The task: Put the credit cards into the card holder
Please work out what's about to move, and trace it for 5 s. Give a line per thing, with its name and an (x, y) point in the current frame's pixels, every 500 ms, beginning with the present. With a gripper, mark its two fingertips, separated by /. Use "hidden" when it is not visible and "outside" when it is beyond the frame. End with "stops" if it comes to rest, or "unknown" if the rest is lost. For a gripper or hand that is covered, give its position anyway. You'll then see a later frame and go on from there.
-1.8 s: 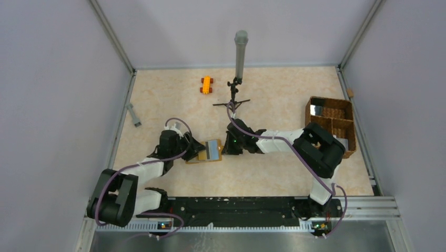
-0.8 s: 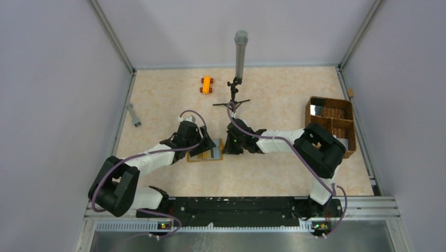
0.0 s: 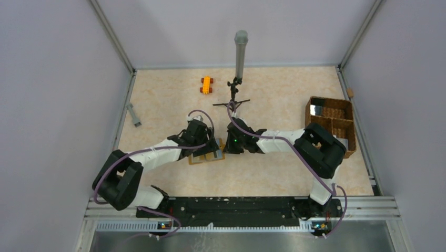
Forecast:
tan card holder with blue sleeves: (206, 151) (213, 150) (216, 150) stops
gold card with black stripe: (210, 150) (217, 149) (220, 149) (220, 149) (220, 149) (220, 149) (220, 149) stops
robot's left gripper: (206, 152)/(218, 148) (206, 151)/(222, 147) (193, 152)/(209, 146) (197, 155)/(206, 151) (198, 154)/(204, 151) (199, 154)/(203, 152) (201, 153)/(201, 153) (190, 153)/(200, 149) (206, 146)/(215, 143) (215, 146)/(223, 143) (220, 145)/(227, 143)
robot's right gripper: (224, 152)/(224, 152) (230, 152)/(230, 152) (235, 150)/(242, 150) (231, 155)/(233, 155) (228, 154)/(229, 154) (228, 153)/(229, 153) (222, 153)/(224, 153) (226, 151)/(231, 151) (232, 144)/(239, 145) (235, 144)/(239, 144) (237, 145)/(237, 145)

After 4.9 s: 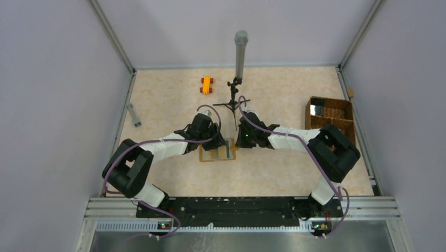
gold card with black stripe: (224, 149) (224, 149) (224, 149) (223, 149) (221, 149) (220, 148) (218, 148) hidden hidden hidden (213, 148)
robot's left gripper: (219, 146)/(226, 143) (215, 146)/(226, 143) (198, 150)/(210, 147) (198, 153)/(206, 150) (201, 152)/(206, 150) (202, 152)/(207, 151) (202, 152)/(207, 150) (203, 150)/(208, 148) (200, 150)/(207, 147) (185, 148)/(199, 140) (173, 126)/(191, 119)
robot's right gripper: (237, 145)/(237, 145) (237, 146)/(241, 146) (230, 150)/(233, 150) (229, 155)/(231, 155) (226, 153)/(228, 153) (223, 151)/(224, 151) (221, 147)/(223, 147) (217, 151)/(219, 150) (211, 151)/(216, 150) (208, 150)/(217, 148) (256, 121)/(270, 122)

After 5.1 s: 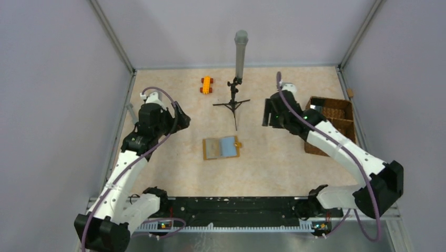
gold credit card: hidden hidden hidden hidden hidden hidden hidden hidden hidden (245, 142) (231, 151)
robot's left gripper: (170, 124)/(188, 118) (163, 128)/(182, 123) (162, 128)/(182, 123) (162, 128)/(182, 123) (162, 128)/(182, 123) (162, 128)/(182, 123) (162, 128)/(182, 123) (162, 128)/(182, 123) (172, 126)/(191, 125) (210, 135)/(220, 143) (224, 147)/(227, 153)
robot's right gripper: (266, 119)/(280, 120) (311, 132)/(320, 137) (313, 139)/(318, 141) (313, 141)/(316, 142) (313, 142)/(315, 143) (313, 142)/(314, 142) (314, 141)/(314, 141) (323, 135)/(323, 135) (321, 110)/(321, 110) (254, 134)/(254, 134) (237, 143)/(237, 143)

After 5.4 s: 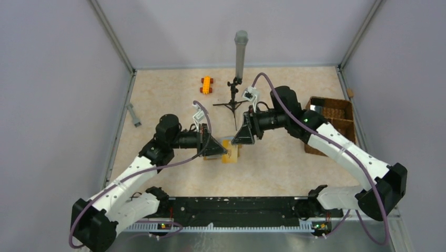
gold credit card: (230, 151) (227, 141) (229, 137) (229, 140) (228, 143) (226, 145) (224, 147) stops
robot's left gripper: (227, 150)/(227, 150) (226, 140)/(226, 140) (203, 140)/(215, 137) (197, 152)/(206, 147) (198, 151)/(205, 147) (200, 150)/(205, 147) stops
robot's right gripper: (232, 142)/(236, 137) (230, 145)/(231, 145) (232, 143)/(232, 143) (231, 149)/(231, 149) (228, 147)/(228, 147) (226, 147)/(226, 147) (225, 150)/(225, 150) (223, 152)/(223, 152) stops

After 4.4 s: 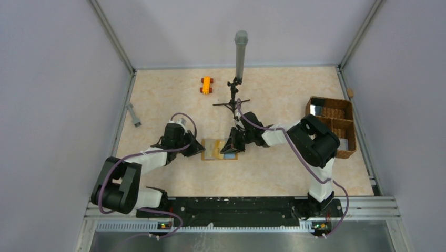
robot's left gripper: (202, 149)/(204, 148) (202, 149)/(204, 148) (203, 149)/(204, 148) (203, 149)/(205, 148) (204, 149)/(206, 147) (206, 149)/(210, 146) (208, 148)/(210, 146) (208, 147)/(210, 145) (206, 146)/(209, 143) (188, 142)/(201, 134) (173, 125)/(189, 119)
robot's right gripper: (222, 153)/(222, 153) (220, 153)/(220, 153) (218, 149)/(223, 151) (221, 147)/(228, 147) (224, 143)/(233, 141) (224, 145)/(230, 143) (220, 146)/(224, 144) (218, 147)/(222, 147) (215, 147)/(220, 147) (235, 128)/(245, 128) (299, 117)/(311, 122)

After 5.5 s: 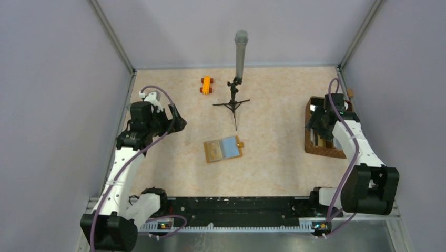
gold card with black stripe: (320, 138) (319, 138) (319, 138) (319, 138) (317, 137) (287, 144) (256, 150) (226, 156) (223, 155) (216, 151) (215, 148)
robot's left gripper: (167, 126)/(185, 122) (166, 127)/(185, 122) (166, 127)/(185, 123) (166, 127)/(185, 123) (167, 128)/(185, 124) (171, 128)/(188, 125) (197, 128)/(209, 131) (223, 147)/(227, 153) (224, 151)/(224, 151) (214, 147)/(214, 147) (216, 143)/(216, 143)
robot's right gripper: (308, 130)/(320, 136) (301, 128)/(312, 134) (302, 128)/(311, 133) (307, 131)/(310, 133) (312, 130)/(312, 130) (325, 117)/(325, 117) (265, 119)/(265, 119) (228, 150)/(228, 150) (228, 143)/(234, 139) (241, 144)/(248, 144) (239, 144)/(246, 144)

